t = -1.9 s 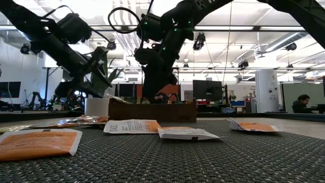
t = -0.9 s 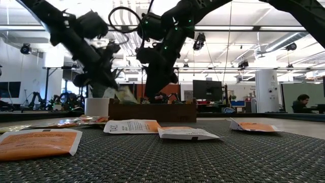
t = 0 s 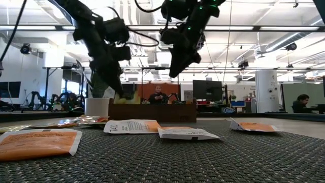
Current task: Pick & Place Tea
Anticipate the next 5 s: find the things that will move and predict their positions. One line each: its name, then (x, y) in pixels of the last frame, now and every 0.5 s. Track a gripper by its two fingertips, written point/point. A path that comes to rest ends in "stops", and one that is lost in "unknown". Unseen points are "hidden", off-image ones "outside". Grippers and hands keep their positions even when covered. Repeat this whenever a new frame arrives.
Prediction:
robot's left gripper: (121, 95)/(121, 95) (124, 94)/(124, 94) (124, 91)/(124, 92) (120, 57)/(123, 54) (99, 47)/(103, 41) (92, 71)/(97, 67) (96, 91)/(103, 87) (105, 84)/(111, 78) (112, 71)/(118, 66) (134, 76)/(139, 73) (141, 97)/(146, 96)
robot's right gripper: (171, 77)/(172, 77) (174, 81)/(175, 82) (174, 82)/(175, 83) (173, 78)/(174, 79) (172, 70)/(174, 71) (165, 76)/(167, 77) (153, 90)/(155, 91) (146, 99)/(148, 101) (143, 93)/(145, 95) (165, 72)/(166, 73) (181, 62)/(182, 62)

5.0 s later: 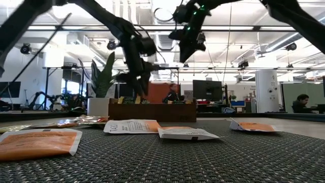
robot's left gripper: (141, 97)/(146, 96) (140, 101)/(144, 101) (139, 115)/(144, 116) (151, 118)/(156, 117) (166, 119)/(172, 118) (172, 116)/(177, 114) (160, 108)/(165, 107) (158, 120)/(163, 119) (173, 116)/(178, 113) (170, 103)/(174, 100) (165, 60)/(168, 58)
robot's right gripper: (181, 62)/(182, 62) (191, 47)/(192, 47) (192, 54)/(193, 54) (192, 57)/(193, 57) (197, 48)/(197, 49) (198, 46)/(199, 46) (200, 49)/(201, 50) (200, 54)/(201, 54) (199, 54)/(200, 54) (203, 62)/(204, 63) (195, 92)/(196, 93)

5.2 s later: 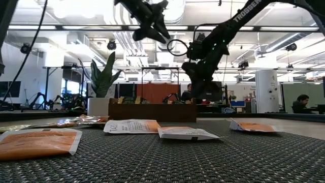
yellow and red tea packet: hidden hidden hidden (215, 119) (242, 121) (269, 124) (281, 125) stops
robot's left gripper: (165, 42)/(169, 38) (155, 27)/(158, 22) (149, 31)/(153, 25) (149, 31)/(153, 25) (149, 33)/(153, 28) (151, 34)/(154, 29) (156, 31)/(159, 24) (187, 41)/(191, 31) (230, 78)/(237, 69) (248, 99)/(261, 91) (243, 104)/(256, 97)
robot's right gripper: (190, 99)/(191, 99) (186, 112)/(187, 113) (191, 120)/(192, 121) (226, 119)/(227, 118) (252, 120)/(254, 119) (278, 123)/(280, 123) (297, 124)/(300, 125) (296, 108)/(300, 109) (313, 103)/(322, 108) (307, 109)/(319, 116) (295, 109)/(302, 115)

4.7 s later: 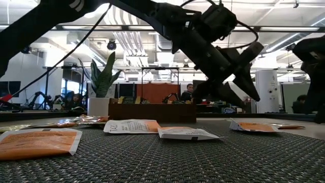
yellow and red tea packet: (282, 126) (281, 126) (280, 126) (279, 126) (277, 124) (271, 120) (261, 114) (248, 94) (224, 49) (206, 49) (200, 50)
orange and white tea packet: (255, 126) (255, 126) (255, 126) (255, 126) (261, 127) (269, 129) stops
robot's left gripper: (245, 104)/(258, 97) (247, 103)/(260, 96) (246, 105)/(259, 97) (236, 121)/(249, 114) (247, 127)/(261, 118) (254, 124)/(268, 114) (262, 109)/(265, 107) (244, 83)/(245, 83) (213, 33)/(213, 33) (210, 42)/(210, 42) (197, 41)/(197, 41)
robot's right gripper: (305, 114)/(315, 121) (292, 116)/(298, 121) (300, 127)/(305, 131) (301, 128)/(306, 132) (296, 125)/(301, 129) (288, 124)/(293, 127) (290, 125)/(294, 128) (282, 82)/(284, 87) (262, 41)/(264, 47) (235, 26)/(242, 41) (236, 16)/(238, 30)

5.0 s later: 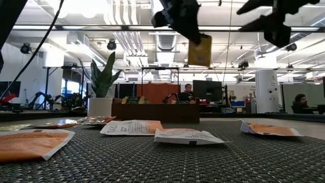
yellow and red tea packet: (200, 50) (159, 37) (155, 31) (159, 35) (160, 32) (168, 21) (171, 19) (173, 18) (173, 18) (176, 17) (182, 15)
robot's left gripper: (197, 41)/(197, 41) (158, 29)/(158, 29) (150, 21)/(150, 21) (154, 31)/(154, 31) (159, 20)/(159, 20) (161, 20)/(162, 20) (166, 15)/(166, 15) (166, 16)/(166, 16) (166, 17)/(166, 17) (166, 18)/(166, 15) (164, 23)/(166, 14)
robot's right gripper: (236, 16)/(238, 30) (218, 24)/(220, 35) (209, 28)/(212, 29) (183, 18)/(185, 15) (175, 15)/(177, 9) (173, 8)/outside (173, 17)/(174, 7) (171, 20)/(171, 15) (173, 23)/(173, 19) (173, 21)/(173, 20) (185, 30)/(185, 30)

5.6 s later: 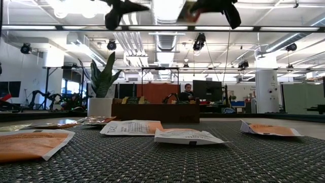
yellow and red tea packet: (189, 12) (194, 4) (188, 1) hidden hidden hidden hidden (194, 37) stops
robot's left gripper: (149, 8)/outside (158, 3)/outside (169, 3)/outside (178, 1)/outside outside outside (184, 9)/(184, 9) (186, 34)/(186, 34) stops
robot's right gripper: (190, 11)/(191, 12) (194, 7)/(194, 8) outside outside outside outside/(187, 2) (208, 8)/(209, 17) (212, 14)/(212, 21) (196, 20)/(195, 27) (196, 26)/(194, 31) (197, 32)/(197, 32)

